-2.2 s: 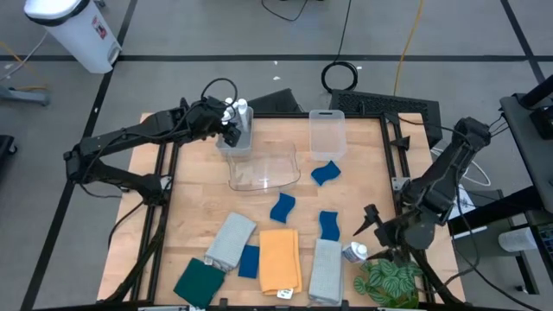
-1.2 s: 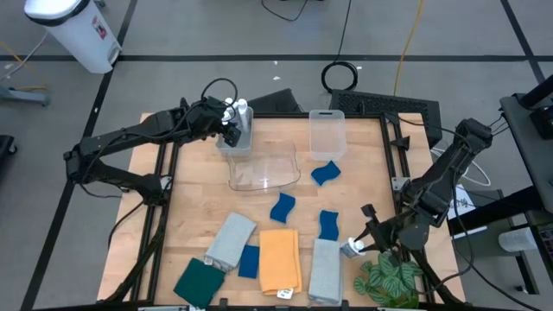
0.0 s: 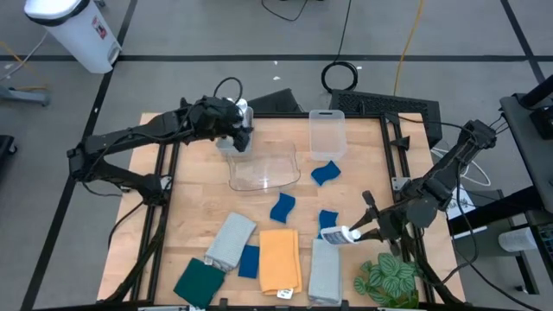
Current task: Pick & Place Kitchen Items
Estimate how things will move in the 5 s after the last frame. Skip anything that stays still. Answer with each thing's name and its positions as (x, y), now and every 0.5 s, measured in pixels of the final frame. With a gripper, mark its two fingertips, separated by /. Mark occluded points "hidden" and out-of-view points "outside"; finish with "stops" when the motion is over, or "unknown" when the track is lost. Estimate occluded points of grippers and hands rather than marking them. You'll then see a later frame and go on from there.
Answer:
white bottle with blue label: (340, 235) (334, 237) (321, 226) (307, 216) (303, 202) (308, 180) (313, 164) (315, 159) (315, 160) (311, 162) (307, 165)
robot's left gripper: (245, 119)/(254, 129) (288, 162)/(286, 176) (305, 206)/(297, 220) (304, 211)/(295, 225) (303, 212)/(299, 219) (310, 180)/(308, 187) (318, 156)/(317, 163) (319, 160)/(319, 167) (319, 160)/(318, 168) (305, 144)/(307, 166) (296, 140)/(299, 162)
robot's right gripper: (354, 237)/(351, 232) (351, 237)/(348, 232) (335, 230)/(333, 224) (321, 220)/(319, 214) (316, 209)/(314, 203) (329, 178)/(332, 161) (322, 168)/(327, 150) (304, 174)/(305, 157) (302, 171)/(302, 164) stops

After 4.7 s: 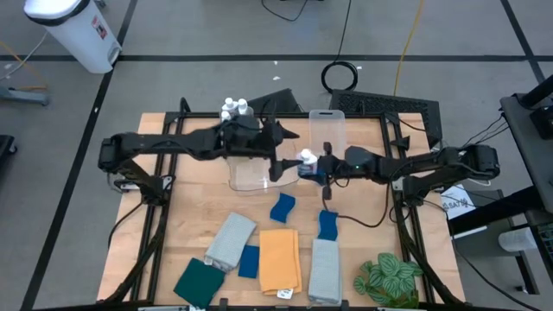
white bottle with blue label: (308, 164) (306, 165) (307, 166) (307, 166) (296, 151) (280, 136) (251, 121) (241, 119) (240, 121) (241, 123) (238, 126)
robot's left gripper: (298, 137)/(302, 161) (297, 137)/(299, 159) (304, 139)/(306, 161) (306, 143)/(306, 163) (306, 152)/(306, 160) (275, 118)/(278, 124) (249, 110)/(254, 115) (239, 110)/(244, 114) (239, 114)/(244, 117) (236, 110)/(242, 113) (233, 111)/(239, 114)
robot's right gripper: (301, 172)/(301, 167) (300, 173)/(301, 168) (300, 174)/(301, 169) (301, 174)/(301, 169) (301, 174)/(301, 169) (303, 174)/(306, 154) (309, 172)/(312, 152) stops

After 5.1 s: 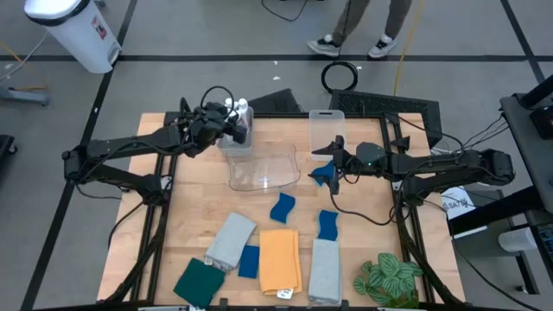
blue wavy sponge: (326, 173) (326, 173) (326, 173) (326, 173) (326, 173) (326, 173) (326, 173) (325, 173) (325, 174) (323, 186) (322, 191)
robot's left gripper: (232, 111)/(238, 114) (237, 116)/(242, 119) (241, 120)/(247, 123) (241, 121)/(247, 124) (241, 123)/(246, 125) (239, 124)/(249, 129) (236, 117)/(247, 123) (226, 126)/(236, 133) (230, 140)/(239, 147) stops
robot's right gripper: (309, 172)/(312, 152) (309, 172)/(312, 152) (309, 172)/(312, 152) (309, 172)/(312, 152) (309, 172)/(312, 152) (309, 172)/(312, 152) (309, 172)/(312, 152) (310, 173)/(312, 153) (320, 190)/(321, 172) (323, 197)/(323, 182) (321, 203)/(317, 187)

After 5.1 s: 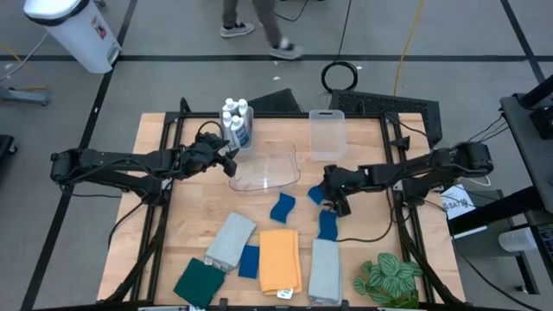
blue wavy sponge: (321, 192) (321, 192) (322, 187) (321, 180) (312, 166) (309, 157) (310, 155) (308, 158) (303, 153) (298, 148) (301, 155)
robot's left gripper: (231, 141)/(240, 149) (231, 141)/(240, 149) (231, 142)/(240, 149) (241, 146)/(248, 155) (275, 156)/(278, 168) (300, 155)/(305, 167) (299, 154)/(304, 166) (300, 155)/(304, 164) (294, 153)/(294, 154) (291, 157)/(291, 158) (293, 161)/(293, 161)
robot's right gripper: (321, 202)/(317, 187) (324, 196)/(321, 182) (323, 186)/(322, 184) (319, 176)/(319, 176) (307, 160)/(307, 159) (304, 154)/(304, 154) (304, 156)/(305, 156) (304, 157)/(304, 157) (306, 160)/(309, 155) (325, 153)/(333, 138) (314, 162)/(317, 147)

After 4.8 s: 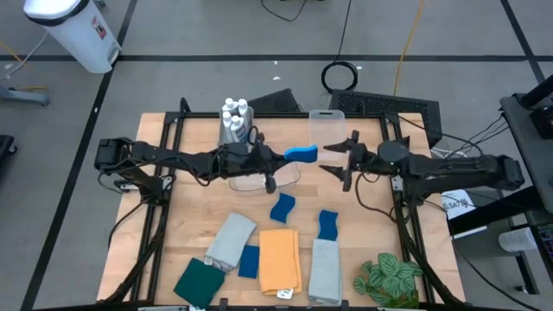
blue wavy sponge: (301, 154) (303, 156) (305, 159) (318, 137) (328, 124) (330, 128) (328, 133) (325, 137) stops
robot's left gripper: (292, 159)/(292, 159) (293, 163)/(293, 163) (292, 161)/(292, 163) (268, 140)/(276, 151) stops
robot's right gripper: (320, 163)/(323, 147) (308, 169)/(308, 156) (308, 162)/(308, 162) (328, 131)/(328, 131) (334, 122)/(334, 122) (329, 125)/(332, 123) (322, 129)/(330, 121) (319, 126)/(326, 118) (314, 195)/(309, 183) (329, 231)/(325, 222) (327, 216)/(327, 216)

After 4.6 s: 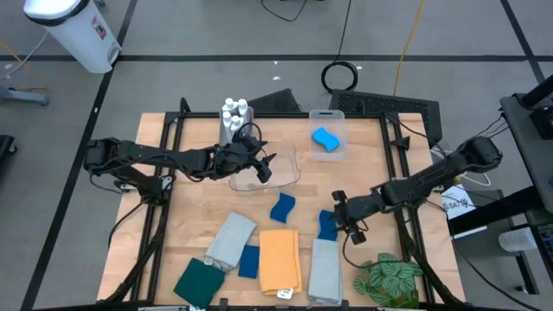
blue wavy sponge: (328, 225) (327, 219) (326, 212) (325, 206) (324, 206) (324, 206) (325, 203) (325, 193) (320, 173) (323, 138) (323, 132)
robot's right gripper: (330, 229)/(327, 222) (326, 213)/(326, 212) (322, 187)/(322, 186) (327, 198)/(329, 185) (324, 202)/(326, 190) (325, 199)/(326, 194) (325, 194)/(325, 193) (328, 186)/(328, 186) (325, 167)/(325, 167) (333, 126)/(333, 126) (328, 125)/(328, 124)

